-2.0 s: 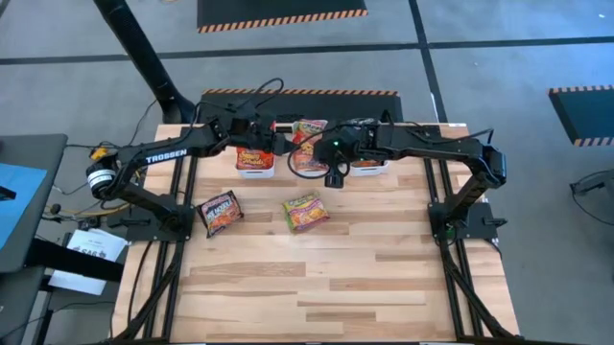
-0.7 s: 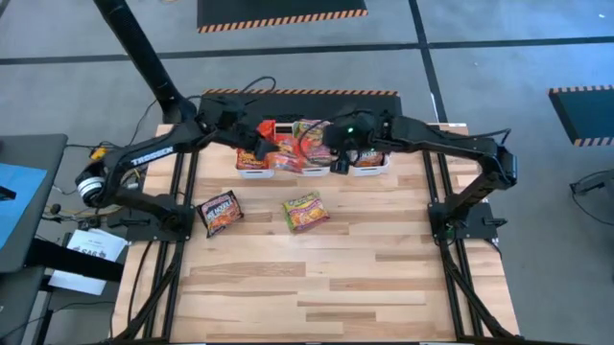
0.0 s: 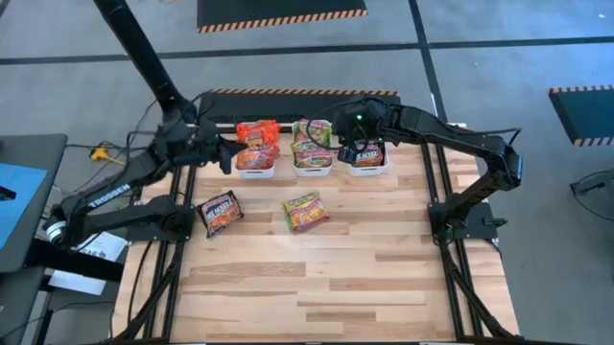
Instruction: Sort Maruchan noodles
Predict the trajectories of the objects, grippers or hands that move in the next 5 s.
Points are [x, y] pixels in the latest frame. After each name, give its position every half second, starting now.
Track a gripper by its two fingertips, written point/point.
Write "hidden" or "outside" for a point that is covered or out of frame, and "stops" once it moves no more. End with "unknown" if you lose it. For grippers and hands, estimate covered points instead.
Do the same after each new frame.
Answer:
robot's left gripper: [246, 144]/[246, 144] [246, 154]/[246, 154] [241, 154]/[241, 154] [239, 148]/[239, 148] [243, 153]/[243, 153] [240, 150]/[240, 150] [239, 152]/[239, 153] [237, 149]/[240, 153] [236, 139]/[242, 143] [243, 128]/[247, 131] [252, 159]/[259, 161]

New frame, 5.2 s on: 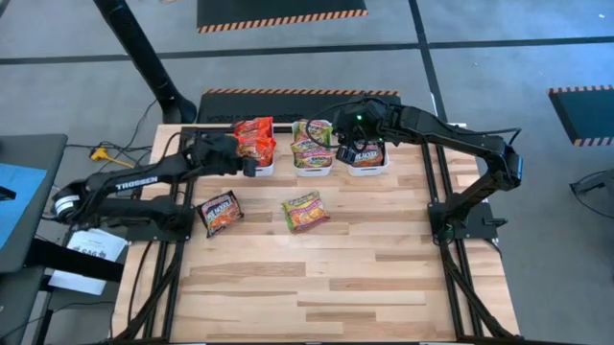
robot's left gripper: [252, 160]/[259, 162] [245, 158]/[253, 159] [249, 164]/[257, 165] [252, 151]/[260, 153] [260, 129]/[267, 133] [260, 125]/[261, 131] [244, 140]/[246, 147] [246, 149]/[247, 156] stops
robot's right gripper: [332, 133]/[336, 125] [332, 133]/[335, 124] [332, 132]/[335, 124] [332, 133]/[335, 124] [331, 140]/[335, 129] [324, 165]/[327, 151] [319, 191]/[322, 178] [310, 216]/[311, 203] [307, 217]/[309, 205] [309, 219]/[310, 214] [306, 211]/[306, 211]

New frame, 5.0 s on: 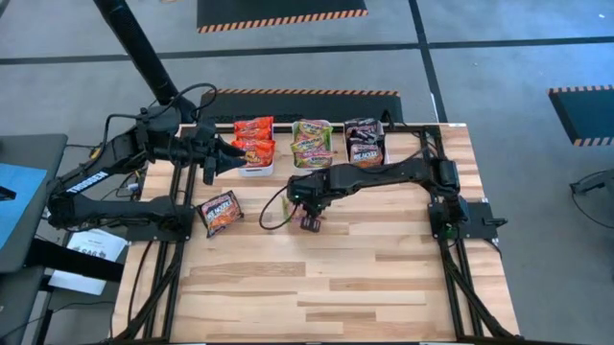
green and pink noodle packet: [303, 204] [309, 171] [315, 155] stops
robot's left gripper: [245, 153]/[247, 160] [245, 154]/[246, 161] [245, 150]/[246, 158] [244, 147]/[246, 155] [244, 146]/[246, 154] [243, 144]/[246, 152] [242, 143]/[246, 151] stops
robot's right gripper: [306, 209]/[306, 209] [312, 175]/[312, 175] [322, 159]/[323, 159] [319, 152]/[319, 152] [316, 156]/[318, 152] [313, 159]/[317, 151] [311, 168]/[314, 161] [308, 160]/[311, 154] [308, 167]/[312, 161] [304, 151]/[308, 145] [308, 156]/[312, 150]

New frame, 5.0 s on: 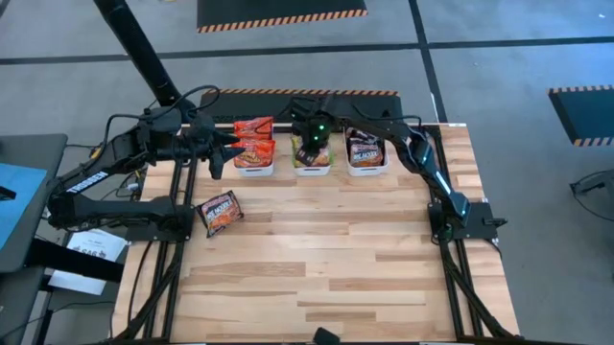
black noodle packet: [220, 213] [220, 213] [220, 213] [220, 213] [220, 213] [220, 213] [220, 213] [222, 212] [232, 215] [252, 220] [271, 217]
robot's left gripper: [240, 139]/[245, 148] [240, 139]/[245, 148] [240, 138]/[244, 146] [238, 139]/[243, 148] [222, 163]/[227, 171] [221, 179]/[227, 187] [220, 202]/[226, 209] [217, 207]/[225, 213] [227, 211]/[229, 213] [251, 216]/[251, 216] [272, 210]/[272, 210]
robot's right gripper: [308, 156]/[312, 150] [307, 159]/[311, 154] [305, 159]/[309, 153] [304, 160]/[308, 155] [309, 174]/[313, 168] [306, 190]/[311, 183] [308, 202]/[312, 195] [308, 202]/[312, 195] [307, 202]/[311, 195] [312, 194]/[316, 187] [319, 179]/[323, 172]

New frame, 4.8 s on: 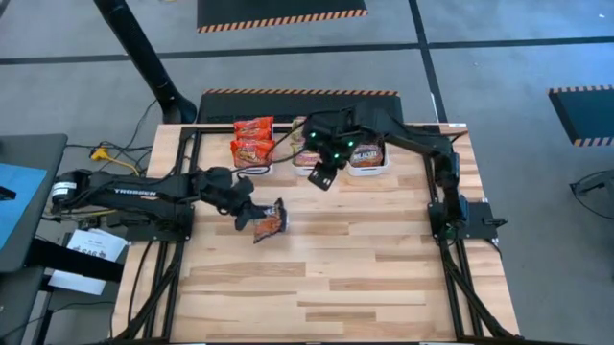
black noodle packet: [268, 220] [275, 213] [283, 220] [285, 217] [285, 217] [285, 217] [285, 216] [286, 215] [285, 211] [290, 212] [319, 180]
robot's left gripper: [265, 216]/[265, 216] [275, 206]/[275, 206] [276, 203]/[276, 203] [275, 203]/[275, 203] [266, 190]/[266, 190] stops
robot's right gripper: [318, 180]/[323, 173] [305, 184]/[310, 177] [301, 195]/[307, 186] [299, 208]/[301, 198] [283, 209]/[282, 196] [285, 216]/[283, 203] [289, 216]/[288, 204] [284, 221]/[283, 208] [292, 219]/[292, 208] [293, 221]/[293, 221] [312, 190]/[312, 190]

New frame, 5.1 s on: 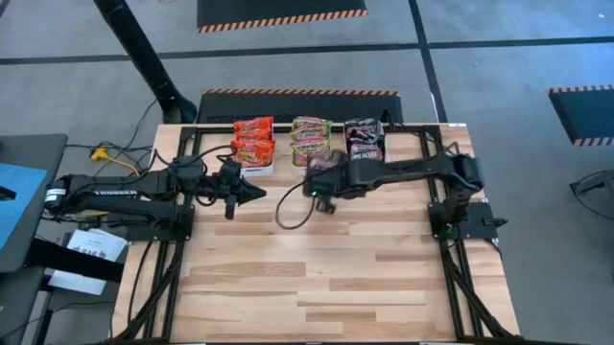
black noodle packet: [326, 172] [354, 154] [366, 145] [366, 148] stops
robot's left gripper: [266, 193]/[266, 193] [267, 187]/[267, 187] [264, 167]/[264, 167] [261, 158]/[261, 158] [258, 151]/[258, 151] [253, 141]/[253, 141] [252, 140]/[252, 140] [253, 142]/[253, 142] [252, 154]/[252, 154] [241, 180]/[241, 180] [236, 201]/[236, 201]
robot's right gripper: [322, 179]/[322, 179] [361, 148]/[361, 148] [368, 152]/[368, 152] [367, 152]/[367, 149] [366, 156]/[369, 150] [365, 157]/[368, 152] [365, 166]/[368, 163] [364, 159]/[366, 157] [356, 147]/[358, 144] [332, 131]/[334, 128] [321, 148]/[322, 144]

